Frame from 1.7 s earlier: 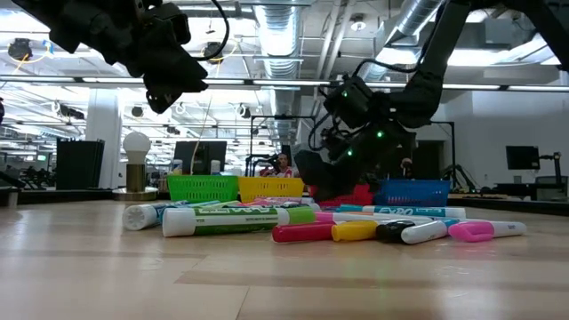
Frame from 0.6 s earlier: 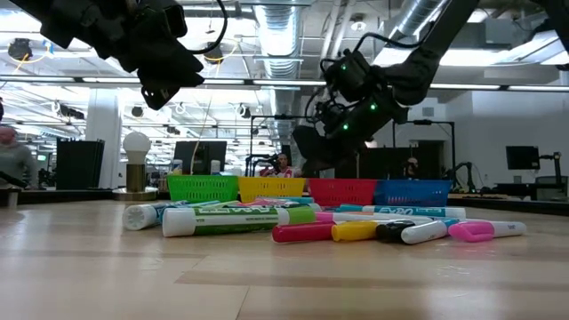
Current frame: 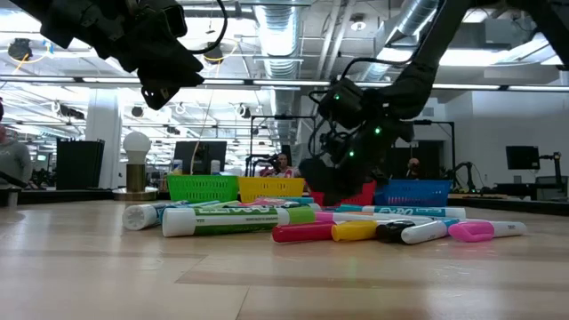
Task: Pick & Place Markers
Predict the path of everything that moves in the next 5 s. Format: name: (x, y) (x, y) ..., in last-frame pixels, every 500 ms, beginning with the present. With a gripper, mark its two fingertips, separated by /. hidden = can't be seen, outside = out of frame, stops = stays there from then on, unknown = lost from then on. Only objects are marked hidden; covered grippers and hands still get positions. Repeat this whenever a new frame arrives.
thin light-blue marker: (284, 201) (270, 200) (254, 200) (239, 200) (232, 199) (239, 199) (245, 199) (241, 199) (236, 199) (230, 199) (246, 166)
blue highlighter: (183, 212) (183, 212) (173, 213) (139, 215) (105, 216) stops
yellow-green highlighter: (209, 212) (209, 212) (197, 213) (162, 215) (131, 215) stops
pink highlighter: (240, 211) (238, 211) (222, 212) (184, 215) (156, 216) (164, 215) stops
white marker with orange cap: (156, 215) (156, 215) (137, 215) (67, 213) hidden hidden hidden hidden hidden hidden hidden
robot's left gripper: (203, 83)/(200, 71) (202, 83)/(200, 71) (201, 82)/(199, 70) (199, 79)/(195, 67) (203, 94)/(202, 85) (202, 102)/(202, 94) (202, 102)/(203, 93) (203, 101)/(203, 93) (203, 101)/(203, 93) stops
robot's right gripper: (327, 212)/(327, 212) (313, 206)/(313, 206) (267, 204)/(267, 204) (261, 163)/(261, 163) (239, 162)/(239, 162) (240, 173)/(244, 173) (259, 215)/(268, 215) (250, 206)/(258, 206) (243, 200)/(250, 201) (248, 211)/(251, 211) (266, 178)/(269, 178)

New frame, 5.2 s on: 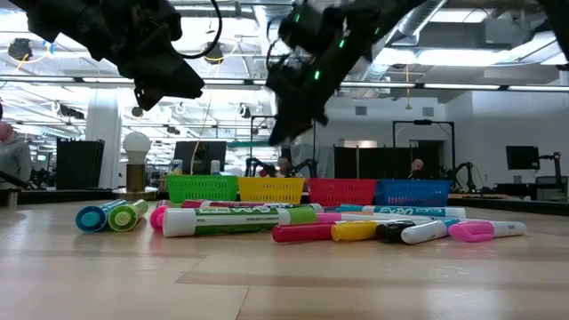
thin light-blue marker: (252, 144) (338, 108) hidden hidden hidden hidden hidden hidden hidden hidden hidden
yellow-green highlighter: (129, 215) (129, 215) (129, 215) (129, 215) (129, 215) (129, 215) (129, 215) (129, 215) (129, 215) (129, 215) (147, 215)
pink highlighter: (163, 216) (157, 216) (159, 216) (160, 216) (162, 216) (160, 216) (158, 216) (159, 216) (160, 216) (160, 216) (177, 215)
robot's left gripper: (202, 96)/(202, 87) (204, 92)/(204, 83) (206, 90)/(206, 81) (208, 87)/(208, 77) (209, 86)/(209, 76) (212, 88)/(213, 79) (172, 109)/(162, 105) (115, 152)/(93, 153) (123, 180)/(99, 185) (119, 194)/(93, 200) (118, 218)/(92, 225)
robot's right gripper: (273, 143)/(276, 144) (359, 108)/(361, 107) (414, 137)/(416, 136) (420, 163)/(421, 162) (426, 160)/(429, 159) (389, 111)/(393, 113) (372, 60)/(372, 66) (371, 58)/(370, 64) (379, 62)/(378, 68) (383, 64)/(382, 70) (384, 64)/(383, 70)

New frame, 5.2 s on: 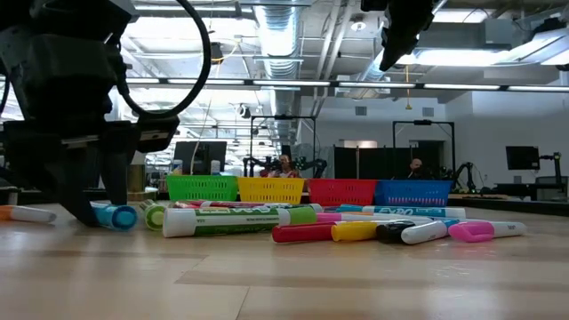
blue highlighter: (111, 215) (122, 202) (155, 119) (186, 2) hidden hidden hidden hidden hidden hidden (337, 87)
yellow-green highlighter: (155, 215) (150, 215) (146, 215) stops
pink highlighter: (184, 214) (175, 214) stops
robot's left gripper: (119, 221)/(92, 228) (120, 216)/(103, 221) (194, 102)/(185, 106) outside outside outside outside outside outside outside outside
robot's right gripper: (384, 64)/(383, 70) (384, 64)/(383, 70) (379, 62)/(378, 68) (317, 17)/(318, 25) outside outside outside outside outside outside (352, 107)/(353, 109)

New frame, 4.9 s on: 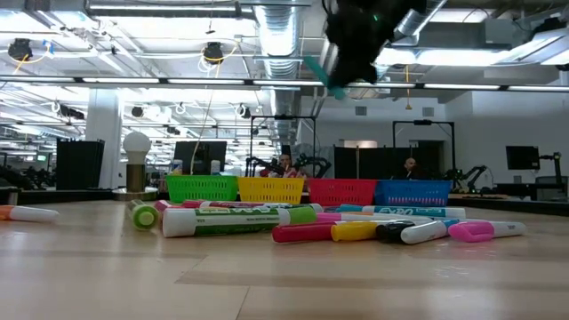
blue highlighter: (325, 77) (389, 124) (398, 164) hidden hidden hidden hidden hidden hidden hidden hidden
robot's left gripper: outside outside outside outside outside (169, 1)/outside (157, 69)/(140, 60) (128, 172)/(104, 168) (142, 216)/(119, 217) (149, 214)/(131, 215) (177, 135)/(164, 133)
robot's right gripper: (332, 91)/(334, 94) (399, 134)/(401, 134) (413, 151)/(417, 151) (412, 151)/(419, 151) (369, 101)/(375, 108) (364, 29)/(371, 41) (369, 24)/(383, 41) (368, 15)/(385, 41) (370, 10)/(387, 37) (364, 3)/(382, 31) outside/(345, 22)

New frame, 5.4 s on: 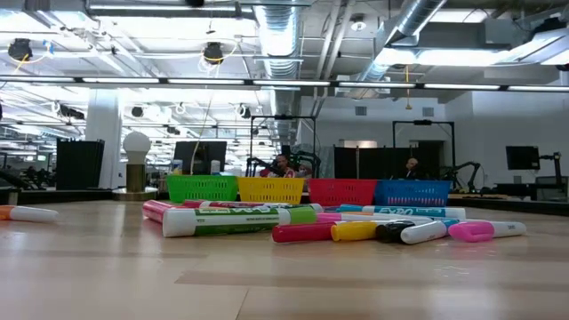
yellow-green highlighter: hidden hidden hidden hidden hidden (219, 1) (255, 57) (322, 106) (394, 138) (418, 160) hidden
pink highlighter: (164, 213) (181, 213) (168, 213) (166, 213) (167, 213) (174, 213) (173, 213) (171, 213) (178, 213) (172, 213) (180, 213)
robot's left gripper: outside outside outside outside outside outside (220, 42)/(219, 30) (214, 59)/(219, 51) (209, 73)/(217, 67) stops
robot's right gripper: outside outside outside outside outside outside (245, 22)/(249, 27) (311, 84)/(314, 86) (379, 134)/(382, 134) (398, 162)/(401, 160) (399, 162)/(406, 157)

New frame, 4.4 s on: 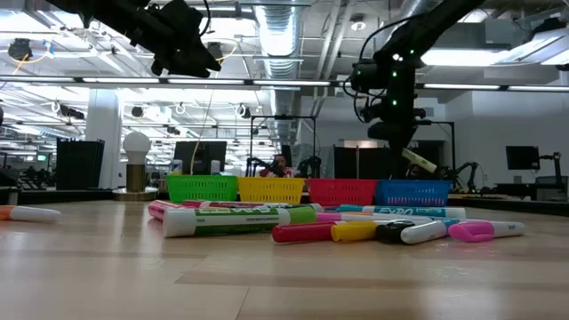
pink highlighter: (170, 213) (179, 213) (172, 213) (179, 213) (171, 213) (173, 213) (175, 213) (179, 213) (174, 213) (167, 213) (172, 194)
robot's left gripper: (210, 76)/(219, 70) (210, 76)/(219, 70) (217, 70)/(224, 60) (204, 83)/(204, 70) (184, 53)/(175, 26) (191, 96)/(170, 80) (204, 179)/(176, 184) (194, 218)/(161, 228) (192, 222)/(162, 230) (180, 225)/(163, 229) (180, 216)/(167, 218)
robot's right gripper: (397, 160)/(399, 158) (399, 162)/(405, 157) (383, 131)/(393, 128) (346, 65)/(355, 74) (354, 0)/(362, 21) outside/(402, 17) outside/(415, 25) outside/(420, 22) stops

